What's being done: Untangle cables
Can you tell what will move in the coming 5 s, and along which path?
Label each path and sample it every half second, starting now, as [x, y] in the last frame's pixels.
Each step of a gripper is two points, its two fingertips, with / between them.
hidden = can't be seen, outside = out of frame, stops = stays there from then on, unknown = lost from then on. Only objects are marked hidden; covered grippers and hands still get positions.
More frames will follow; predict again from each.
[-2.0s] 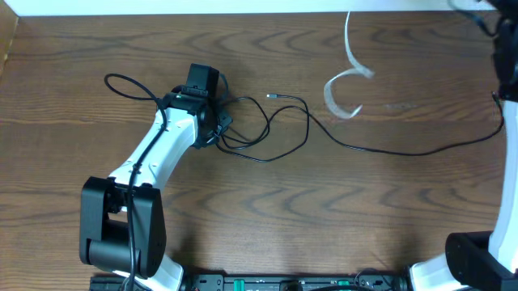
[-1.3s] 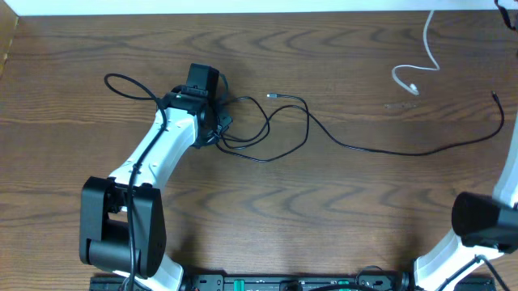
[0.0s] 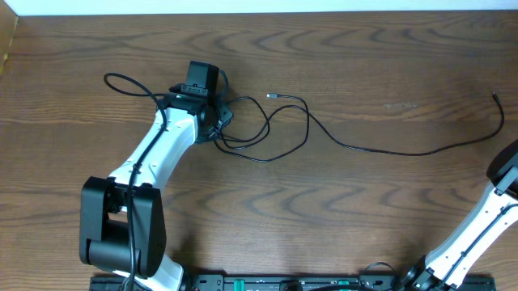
long black cable: [352, 133] [352, 133] [352, 133] [352, 133] [352, 133] [352, 135] [346, 134] [331, 128] [322, 124] stops
short black cable: [262, 129] [262, 129] [262, 129] [262, 129] [262, 129] [262, 130] [258, 132] [253, 134] [252, 135] stops
robot's left gripper: [213, 124]/[220, 118] [213, 124]/[220, 119] [221, 121]/[228, 117] [234, 121]/[242, 119] [211, 133]/[224, 124] [216, 141]/[221, 137] [216, 108]/[217, 107] [209, 58]/[210, 57] [201, 58]/[202, 57] [192, 61]/[193, 60] [192, 66]/[193, 65]
robot's right gripper: outside outside [465, 57]/[491, 79] [350, 72]/[380, 73] [339, 76]/[373, 74] [339, 76]/[373, 74] [339, 75]/[372, 74] [325, 69]/[353, 68] [303, 89]/[324, 89] [289, 127]/[305, 128] [286, 142]/[292, 142]

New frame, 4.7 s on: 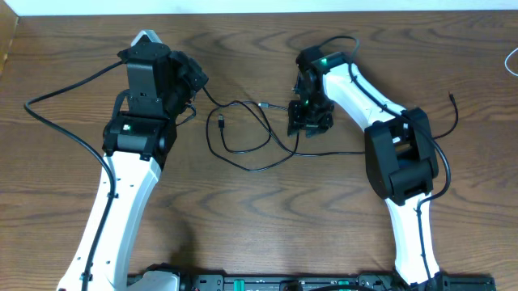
long black cable: [322, 124] [322, 126] [332, 139] [344, 154] stops
short black cable: [252, 135] [247, 139] [252, 129] [258, 115] [256, 108] [258, 102] [260, 100] [262, 96] [255, 95] [214, 103] [190, 116]
robot's left gripper: [192, 62]/[193, 61] [192, 72]/[193, 71] [205, 86]/[206, 85] [230, 115]/[259, 97] [229, 111]/[262, 101] [241, 92]/[272, 100] [260, 104]/[287, 116] [271, 116]/[272, 116] [224, 74]/[226, 74] [161, 60]/[163, 59] [125, 75]/[126, 74]
robot's right gripper: [289, 134]/[304, 136] [287, 142]/[287, 142] [295, 123]/[295, 123] [283, 80]/[283, 80] [280, 63]/[280, 63] [289, 50]/[289, 50] [294, 48]/[294, 48] [295, 48]/[295, 48] [314, 61]/[332, 63] [308, 104]/[330, 95] [314, 152]/[330, 139]

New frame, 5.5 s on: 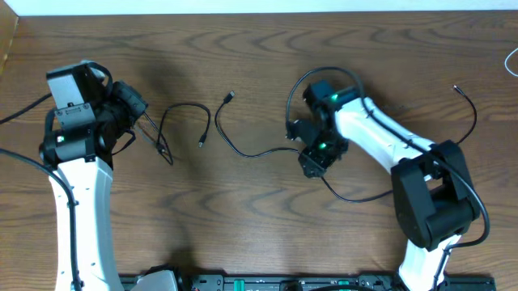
long black cable: [346, 154] [346, 154] [346, 154] [343, 151] [343, 137] [351, 120] stops
short black cable: [170, 129] [172, 130] [175, 132] [179, 134] [185, 135] [194, 136] [204, 138] stops
robot's left gripper: [136, 97]/[137, 96] [138, 99]/[139, 98] [146, 99]/[147, 98] [165, 100]/[166, 99] [185, 100]/[186, 99] [222, 112]/[223, 112] [237, 124]/[259, 113] [269, 108]/[288, 101] [253, 113]/[273, 103] [237, 111]/[256, 99] [237, 112]/[256, 100]
robot's right gripper: [306, 174]/[319, 161] [292, 153]/[305, 138] [291, 159]/[299, 145] [296, 156]/[297, 155] [279, 111]/[279, 111] [304, 86]/[304, 86] [300, 88]/[300, 88] [294, 66]/[294, 66] [310, 99]/[316, 99] [297, 134]/[307, 130] [299, 156]/[304, 153]

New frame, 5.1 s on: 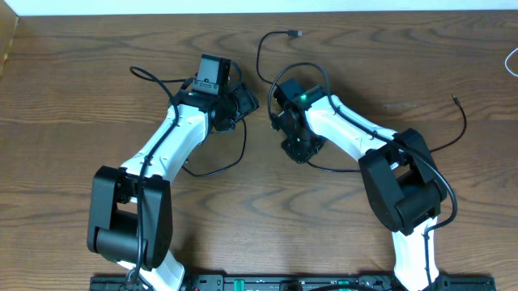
long black cable: [355, 119] [355, 119] [356, 120] [355, 118] [350, 112] [347, 109] [347, 108] [346, 105] stops
robot's left gripper: [237, 113]/[256, 101] [237, 114]/[256, 101] [237, 114]/[256, 101] [243, 110]/[262, 100] [268, 94]/[288, 85] [279, 100]/[293, 85] [291, 87]/[297, 77] [296, 82]/[297, 81] [292, 79]/[293, 78] stops
robot's right gripper: [299, 161]/[304, 157] [302, 154]/[306, 151] [315, 169]/[321, 164] [309, 148]/[309, 148] [303, 113]/[303, 113] [299, 110]/[299, 110] [298, 107]/[298, 107] [296, 99]/[296, 99] [293, 91]/[303, 85] [282, 99]/[288, 95] [286, 90]/[286, 90]

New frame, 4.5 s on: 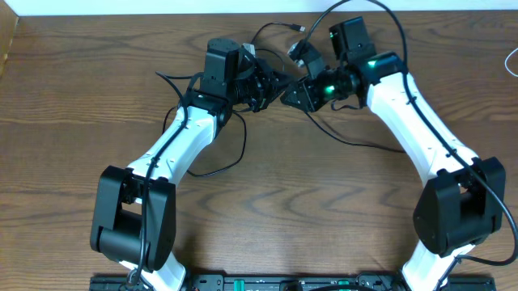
long black cable: [343, 103] [343, 103] [407, 81] [471, 59] [490, 83] [495, 116] [489, 142] [476, 127] [471, 118] stops
robot's left gripper: [291, 78]/[292, 77] [290, 78]/[291, 76] [292, 82]/[295, 76] [292, 84]/[295, 78] [292, 84]/[295, 78] [292, 84]/[295, 78] [291, 84]/[294, 78] [290, 83]/[293, 78] [290, 86]/[293, 81] stops
robot's right gripper: [282, 99]/[288, 95] [286, 90]/[286, 90] outside outside outside outside outside outside [493, 101]/outside [477, 124]/[492, 131] [455, 130]/[471, 131]

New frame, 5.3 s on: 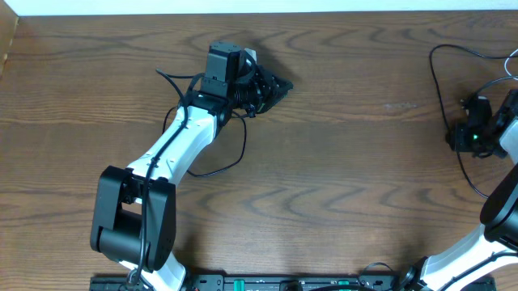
long black cable: [469, 116] [475, 114] [490, 86] [490, 71] [484, 72] stops
robot's left gripper: [287, 89]/[291, 84] [285, 91]/[290, 86] [284, 90]/[288, 85] [283, 90]/[287, 84] [282, 89]/[287, 84] [274, 95]/[279, 92] [225, 126]/[232, 123] [173, 122]/[190, 116] [138, 125]/[155, 117] stops
robot's right gripper: [448, 138]/[460, 138] [462, 132]/[462, 132] outside [495, 92]/[495, 92] [508, 81]/[512, 79] [477, 80]/outside [431, 55]/[452, 67] [327, 85]/[355, 88] [259, 118]/[279, 111] [241, 141]/[253, 135] [240, 147]/[251, 141]

